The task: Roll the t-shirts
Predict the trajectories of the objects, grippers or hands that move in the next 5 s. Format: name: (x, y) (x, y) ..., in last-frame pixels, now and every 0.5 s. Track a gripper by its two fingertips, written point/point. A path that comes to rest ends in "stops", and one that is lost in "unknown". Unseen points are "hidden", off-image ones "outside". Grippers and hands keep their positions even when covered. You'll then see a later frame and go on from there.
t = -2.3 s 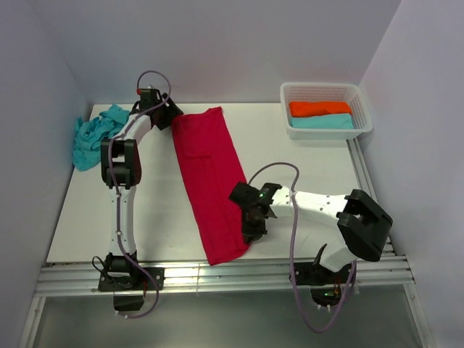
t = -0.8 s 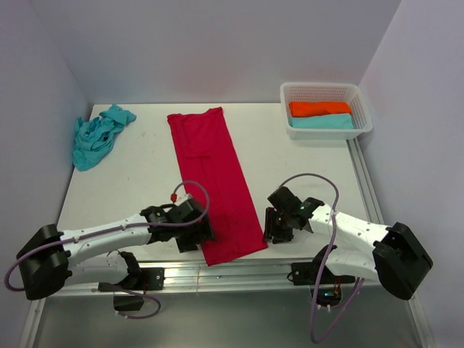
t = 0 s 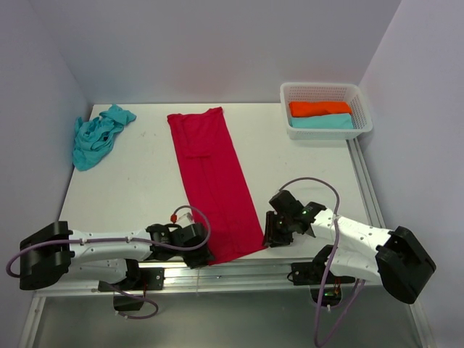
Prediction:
red t-shirt: (215, 184) (215, 184) (214, 182) (213, 177) (211, 170) stops
robot's left gripper: (208, 262)/(215, 258) (214, 260)/(214, 260) (213, 257)/(213, 257) (210, 239)/(210, 239) (203, 226)/(203, 226) (200, 217)/(200, 217) (201, 212)/(201, 212) (199, 210)/(199, 210) (194, 200)/(200, 194) (188, 212)/(196, 206) (189, 221)/(197, 215)
robot's right gripper: (263, 244)/(270, 245) (267, 245)/(267, 245) (263, 235)/(263, 235) (258, 227)/(258, 227) (254, 212)/(254, 212) (251, 204)/(251, 204) (250, 196)/(250, 196) (248, 191)/(248, 191) (242, 183)/(250, 184) (248, 195)/(256, 196) (247, 201)/(258, 202)

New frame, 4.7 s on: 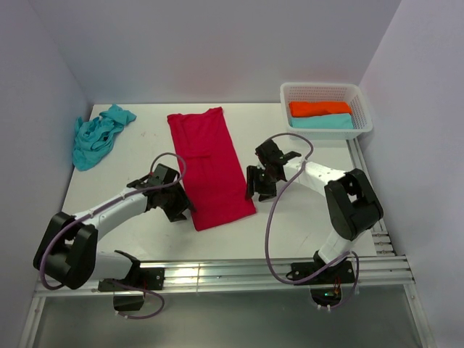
red t-shirt: (210, 168) (210, 168) (211, 169) (215, 174) (218, 178) stops
robot's left gripper: (186, 217)/(196, 210) (191, 221)/(198, 216) (195, 218)/(200, 214) (191, 229)/(198, 225) (190, 232)/(197, 228) (198, 233)/(204, 230) (199, 234)/(203, 232) (199, 238)/(206, 234) (196, 242)/(208, 235) (193, 241)/(206, 234) (197, 239)/(208, 233)
robot's right gripper: (246, 198)/(259, 200) (246, 200)/(256, 201) (249, 200)/(249, 200) (254, 215)/(255, 215) (253, 223)/(259, 224) (253, 224)/(257, 225) (254, 224)/(254, 224) (251, 223)/(257, 224) (254, 222)/(265, 224) (257, 220)/(268, 223) (256, 223)/(263, 225)

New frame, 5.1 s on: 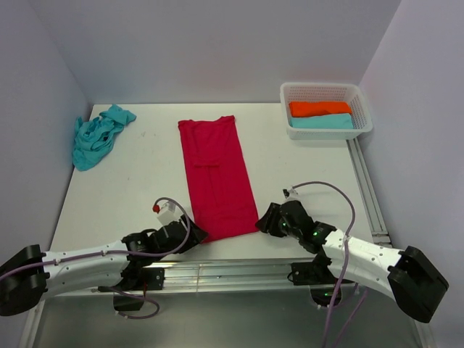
red t-shirt: (218, 179) (218, 179) (218, 180) (217, 182) (216, 175) (215, 171) stops
robot's left gripper: (196, 240)/(207, 234) (201, 241)/(203, 239) (202, 240)/(202, 240) (197, 243)/(197, 243) (196, 222)/(196, 222) (191, 213)/(191, 213) (189, 203)/(189, 203) (189, 194)/(190, 193) (182, 187)/(190, 181) (194, 188)/(194, 187) (190, 191)/(191, 191)
robot's right gripper: (256, 224)/(263, 226) (257, 226)/(260, 227) (260, 227)/(260, 227) (257, 224)/(257, 224) (258, 215)/(258, 215) (253, 198)/(253, 198) (247, 189)/(247, 189) (247, 184)/(248, 184) (244, 172)/(250, 174) (241, 181)/(241, 181) (241, 187)/(243, 188)

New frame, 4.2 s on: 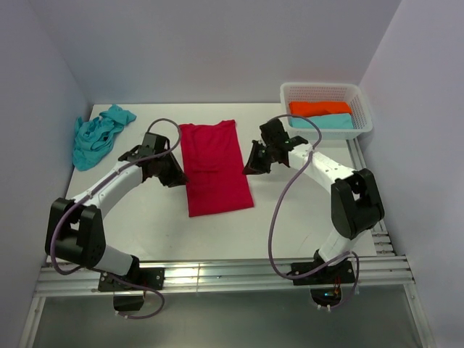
robot's left gripper: (186, 182)/(189, 180) (194, 191)/(194, 190) (186, 189)/(194, 183) (176, 203)/(189, 195) (177, 209)/(190, 201) (177, 214)/(188, 209) (180, 212)/(188, 209) (183, 214)/(190, 212) (185, 212)/(193, 210) (179, 213)/(190, 209) (187, 209)/(190, 208)
robot's right gripper: (243, 173)/(243, 173) (242, 184)/(242, 184) (239, 181)/(245, 184) (244, 189)/(255, 192) (246, 201)/(258, 203) (250, 206)/(262, 207) (246, 206)/(257, 205) (241, 207)/(248, 205) (241, 206)/(244, 205) stops

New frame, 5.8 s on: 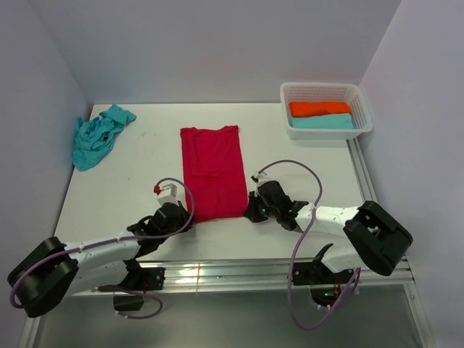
red t-shirt: (214, 174) (216, 184) (219, 185) (219, 181) (219, 177) (219, 175) (218, 174) (218, 171) (218, 167) stops
robot's left gripper: (194, 217)/(194, 217) (198, 230)/(198, 230) (204, 230)/(204, 230) (201, 219)/(201, 219) (198, 210)/(198, 210) (196, 198)/(196, 198) (194, 185)/(194, 185) (192, 180)/(192, 180) (186, 177)/(196, 163) (184, 160)/(192, 153) (203, 175)/(205, 174)
robot's right gripper: (245, 214)/(245, 214) (246, 222)/(246, 222) (251, 221)/(251, 221) (254, 212)/(254, 212) (253, 196)/(253, 196) (249, 184)/(249, 184) (246, 172)/(246, 172) (245, 172)/(245, 172) (240, 165)/(250, 170) (248, 158)/(248, 158) (233, 175)/(233, 175)

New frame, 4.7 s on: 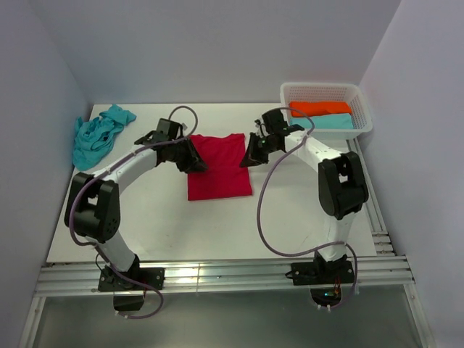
red t-shirt: (218, 167) (218, 167) (218, 166) (218, 166) (218, 166) (218, 166) (218, 166) (218, 166) (218, 167) (222, 181) (227, 192)
robot's left gripper: (204, 169)/(207, 167) (194, 177)/(195, 176) (189, 177)/(192, 175) (173, 189)/(186, 182) (181, 202)/(194, 198) (182, 198)/(195, 195) (186, 198)/(195, 197) (190, 196)/(198, 196) (195, 197)/(195, 197) (197, 210)/(197, 210) (198, 217)/(198, 217)
robot's right gripper: (240, 166)/(240, 166) (239, 180)/(239, 180) (246, 174)/(246, 174) (254, 178)/(260, 180) (248, 195)/(259, 194) (248, 196)/(256, 195) (247, 193)/(252, 192) (247, 191)/(249, 191) (248, 192)/(248, 192) (253, 202)/(253, 202) (261, 216)/(261, 216)

